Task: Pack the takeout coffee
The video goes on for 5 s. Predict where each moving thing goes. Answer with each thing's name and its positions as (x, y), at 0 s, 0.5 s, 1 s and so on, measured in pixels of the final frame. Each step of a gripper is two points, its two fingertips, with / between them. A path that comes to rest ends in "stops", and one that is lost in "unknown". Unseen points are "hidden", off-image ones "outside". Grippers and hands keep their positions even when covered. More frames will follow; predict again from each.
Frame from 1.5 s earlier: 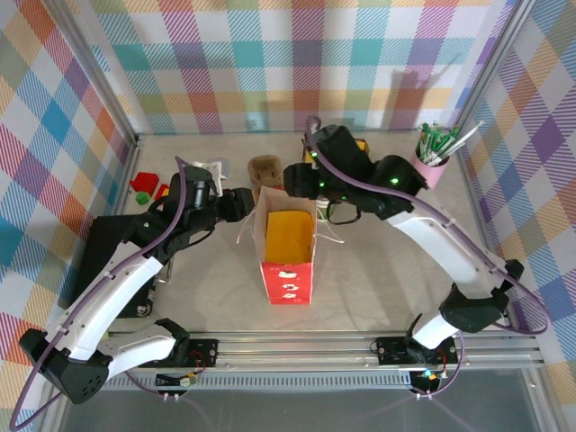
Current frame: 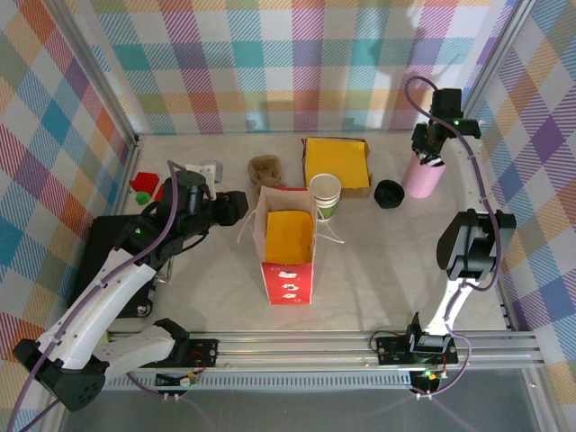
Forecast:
green wrapped straw: (424, 152) (424, 152) (424, 152) (424, 152) (422, 153) (420, 146) (398, 126) (357, 155) (311, 222) (302, 246) (305, 246)
robot's left gripper: (230, 199)/(244, 198) (229, 200)/(244, 199) (229, 204)/(243, 203) (229, 204)/(243, 203) (228, 206)/(242, 205) (227, 206)/(241, 205) (226, 206)/(241, 205) (220, 207)/(235, 206) (212, 208)/(228, 207) (209, 208)/(225, 207) (191, 190)/(211, 188)
robot's right gripper: (422, 144)/(430, 147) (422, 138)/(433, 141) (419, 145)/(428, 147) (422, 143)/(428, 145) (426, 140)/(427, 141) (438, 122)/(439, 123) (443, 97)/(444, 97) (381, 142)/(382, 142) (331, 199)/(332, 199) (311, 222)/(318, 219) (347, 177)/(365, 174)

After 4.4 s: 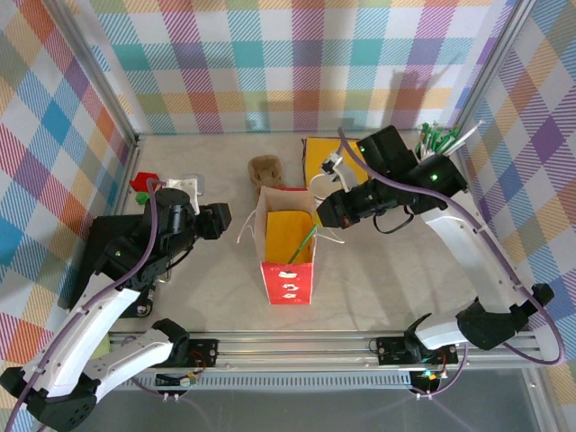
green wrapped straw: (301, 246) (305, 246) (305, 246) (302, 242) (300, 239) (309, 239) (301, 254) (293, 260) stops
robot's left gripper: (210, 209)/(226, 208) (193, 193)/(212, 192) (195, 186)/(215, 184) (198, 190)/(218, 188) (198, 194)/(217, 192) (196, 196)/(216, 194) (194, 196)/(214, 194) (185, 191)/(207, 188) (171, 202)/(206, 196) (165, 227)/(196, 220) (175, 215)/(205, 210)
robot's right gripper: (316, 220)/(317, 220) (328, 194)/(345, 188) (348, 177)/(361, 179) (322, 222)/(335, 222) (317, 221)/(318, 221) (329, 198)/(330, 198) (313, 221)/(322, 213) (352, 186)/(377, 178) (401, 212)/(436, 219) (392, 212)/(424, 217) (379, 210)/(408, 210)

